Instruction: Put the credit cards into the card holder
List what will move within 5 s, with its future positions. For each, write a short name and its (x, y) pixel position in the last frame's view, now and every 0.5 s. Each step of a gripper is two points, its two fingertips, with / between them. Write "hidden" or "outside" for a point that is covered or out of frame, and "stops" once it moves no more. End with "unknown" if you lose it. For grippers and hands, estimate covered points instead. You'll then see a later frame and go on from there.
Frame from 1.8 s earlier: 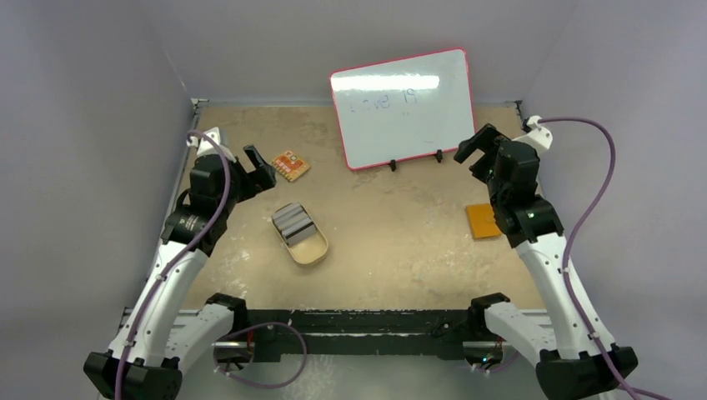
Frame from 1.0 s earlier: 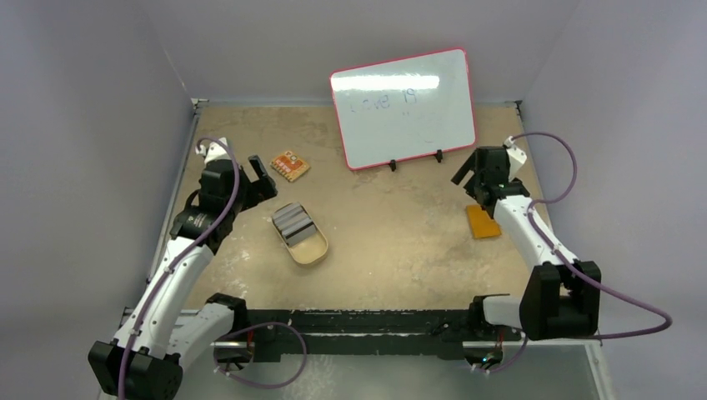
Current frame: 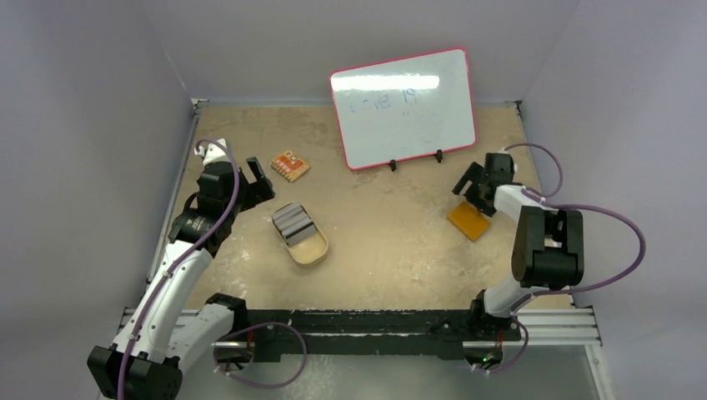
orange card holder: (468, 221) (462, 224) (460, 225) (454, 225) (429, 226) (407, 229) (406, 229) (406, 228) (405, 227) hidden (390, 214)
robot's left gripper: (238, 195)/(270, 183) (238, 195)/(269, 183) (239, 195)/(270, 183) (239, 196)/(270, 185) (250, 195)/(275, 187) (270, 188)/(291, 184) (361, 197)/(379, 204) (395, 231)/(406, 241) (399, 233)/(411, 245) (399, 231)/(400, 232) (380, 199)/(381, 199)
robot's right gripper: (455, 193)/(476, 207) (419, 200)/(439, 210) (454, 194)/(476, 210) (456, 209)/(480, 226) (416, 207)/(434, 215) (411, 206)/(429, 213) (467, 169)/(483, 182) (475, 170)/(490, 184) (475, 173)/(490, 187) (472, 175)/(487, 187) (430, 194)/(440, 198)

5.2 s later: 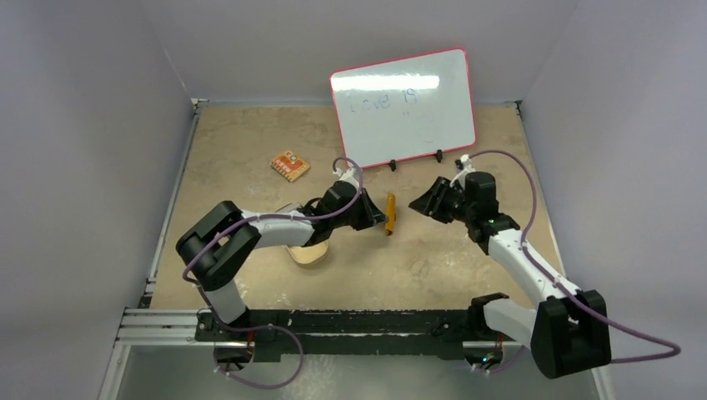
robot's left gripper: (386, 219)/(387, 219) (380, 226)/(381, 226) (375, 228)/(376, 228) (372, 229)/(373, 229) (361, 231)/(368, 229) (349, 213)/(361, 210) (349, 221)/(360, 219) (361, 226)/(372, 224) (369, 225)/(374, 224) (378, 221)/(379, 221) (377, 221)/(379, 221)
robot's right gripper: (410, 204)/(419, 208) (395, 217)/(403, 220) (391, 219)/(401, 222) (401, 216)/(402, 216) (408, 216)/(408, 216) (388, 206)/(388, 206) (416, 211)/(416, 211) (424, 215)/(424, 215) (427, 215)/(427, 215) (424, 205)/(437, 210) (391, 203)/(404, 206)

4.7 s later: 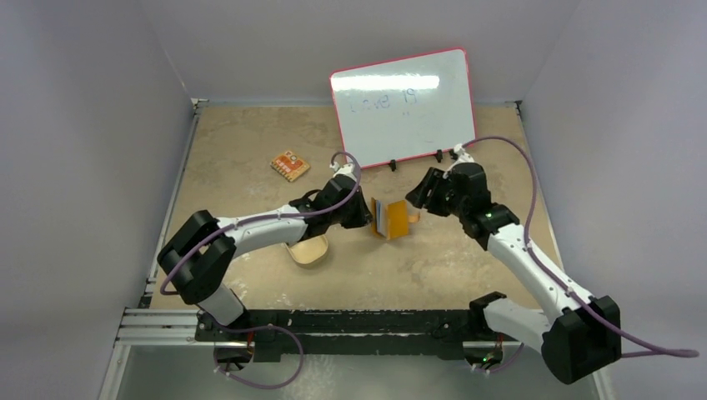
robot's left gripper: (373, 219)/(374, 219) (375, 222)/(376, 222) (368, 225)/(370, 225) (368, 225)/(369, 225) (367, 226)/(368, 226) (365, 227)/(367, 227) (364, 229)/(365, 229) (361, 230)/(363, 230) (360, 231)/(361, 231) (363, 231)/(364, 231) (349, 224)/(358, 222)
robot's right gripper: (407, 196)/(421, 200) (391, 214)/(400, 217) (390, 218)/(402, 222) (387, 218)/(399, 222) (384, 221)/(394, 225) (375, 218)/(387, 221) (368, 219)/(378, 223) (371, 223)/(377, 225) (384, 218)/(394, 221) stops

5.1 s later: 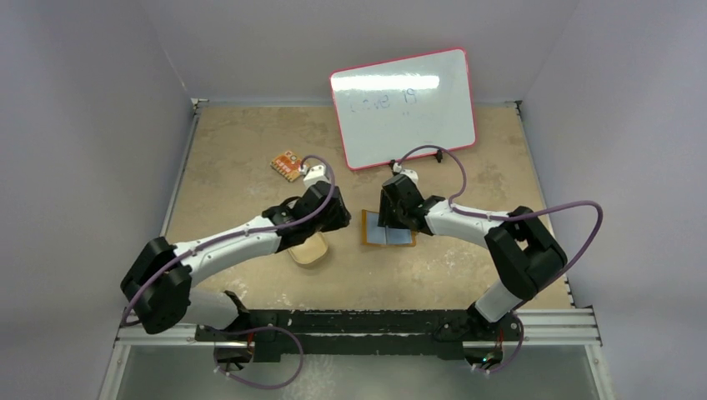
grey credit card with black stripe: hidden hidden (299, 233) hidden hidden hidden hidden hidden hidden (342, 198) (372, 202)
robot's left gripper: (339, 218)/(349, 216) (304, 217)/(319, 220) (283, 201)/(310, 213) (285, 209)/(309, 229) (285, 213)/(306, 234) (285, 215)/(299, 232) (289, 215)/(299, 225) (297, 222)/(300, 224) (305, 219)/(307, 220) (338, 200)/(340, 200) (372, 204)/(373, 204)

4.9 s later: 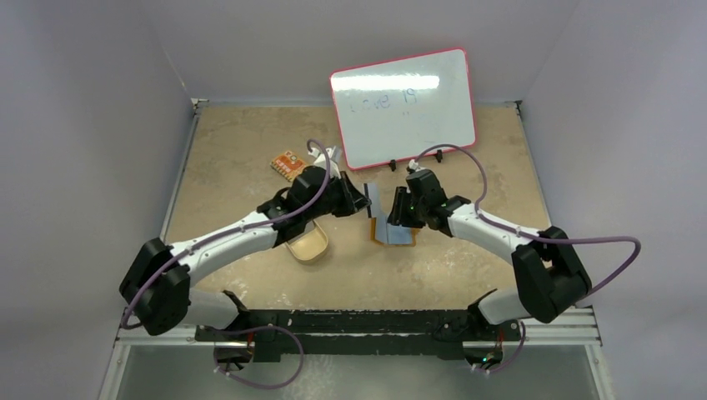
grey credit card with black stripe: (371, 200) (375, 214) (373, 225) (384, 221) (384, 224) (383, 227) stops
robot's left gripper: (369, 201)/(370, 201) (379, 216)/(380, 215) (370, 226)/(371, 226) (387, 215)/(388, 215) (382, 225)/(383, 225) (383, 227)/(384, 227) (385, 230)/(386, 230) (385, 230)/(386, 230) (387, 228)/(388, 228) (385, 230)/(388, 228) (377, 225)/(383, 223)
robot's right gripper: (390, 219)/(400, 220) (399, 221)/(407, 222) (402, 225)/(409, 226) (402, 226)/(408, 227) (407, 224)/(413, 225) (413, 221)/(422, 223) (413, 226)/(420, 228) stops

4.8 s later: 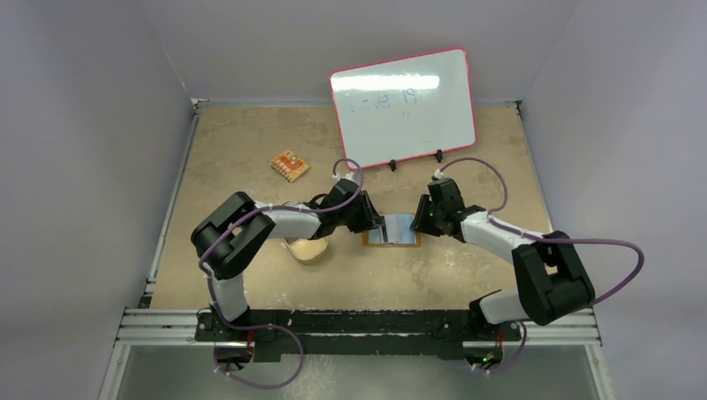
robot's left gripper: (378, 225)/(384, 222) (383, 223)/(389, 221) (390, 225)/(396, 223) (392, 224)/(398, 222) (384, 224)/(392, 221) (391, 220)/(399, 218) (387, 219)/(395, 216) (386, 219)/(394, 217) (392, 219)/(400, 217) (383, 219)/(392, 217) (382, 222)/(391, 220)

